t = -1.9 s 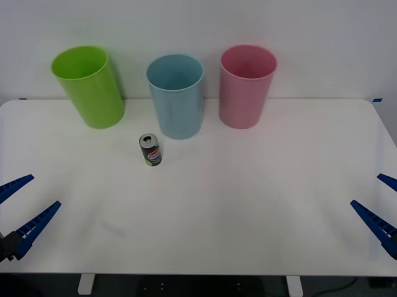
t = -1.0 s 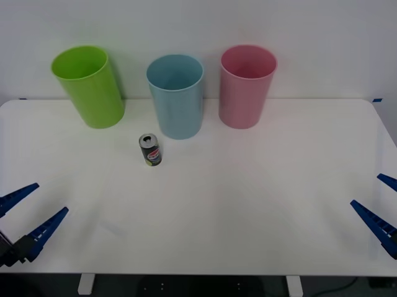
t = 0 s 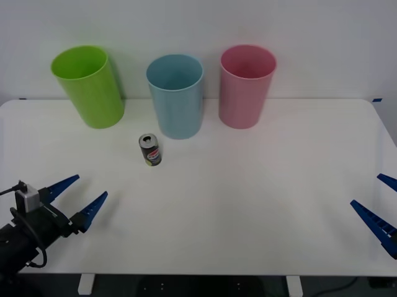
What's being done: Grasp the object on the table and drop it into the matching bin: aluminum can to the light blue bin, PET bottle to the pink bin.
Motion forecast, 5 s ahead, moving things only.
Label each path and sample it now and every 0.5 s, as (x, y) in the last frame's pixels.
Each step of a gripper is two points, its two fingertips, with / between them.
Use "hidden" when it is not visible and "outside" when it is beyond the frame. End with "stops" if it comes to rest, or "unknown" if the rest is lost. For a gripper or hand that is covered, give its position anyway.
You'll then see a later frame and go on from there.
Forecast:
black Pepsi aluminum can: (151, 150) (151, 150) (151, 150) (151, 150) (151, 150) (151, 150) (151, 149) (151, 148) (140, 144) (129, 139) (118, 122)
robot's left gripper: (104, 192)/(78, 177) (123, 182)/(97, 169) (140, 172)/(113, 161) (150, 164)/(122, 154) (161, 155)/(134, 146) (169, 152)/(143, 143) (168, 151)/(147, 144) (159, 147)/(157, 146) (154, 144)/(152, 143) (139, 137)/(137, 137) (121, 126)/(119, 125)

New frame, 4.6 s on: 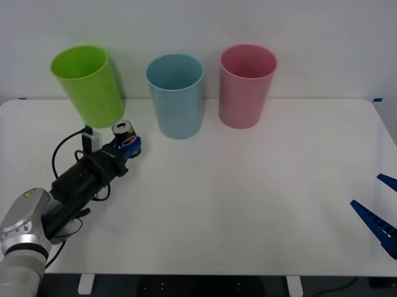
black Pepsi aluminum can: (127, 139) (116, 118) (104, 97) (103, 71) (121, 50) (141, 40) (157, 35) (164, 34) hidden hidden hidden
robot's left gripper: (136, 136)/(134, 135) (116, 121)/(114, 121) (103, 97)/(101, 97) (114, 69)/(112, 68) (131, 46)/(129, 45) (150, 39)/(148, 38) (166, 33)/(164, 33) (173, 33)/(171, 33) (183, 34)/(165, 29) (187, 37)/(157, 30) (174, 42)/(147, 36)

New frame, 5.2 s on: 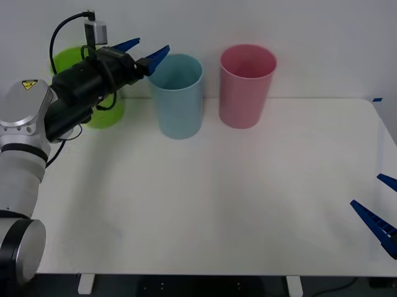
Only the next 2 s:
robot's left gripper: (166, 46)/(138, 40) (138, 63)/(112, 55) (109, 90)/(84, 77) (79, 123)/(53, 104) (58, 155)/(34, 134)

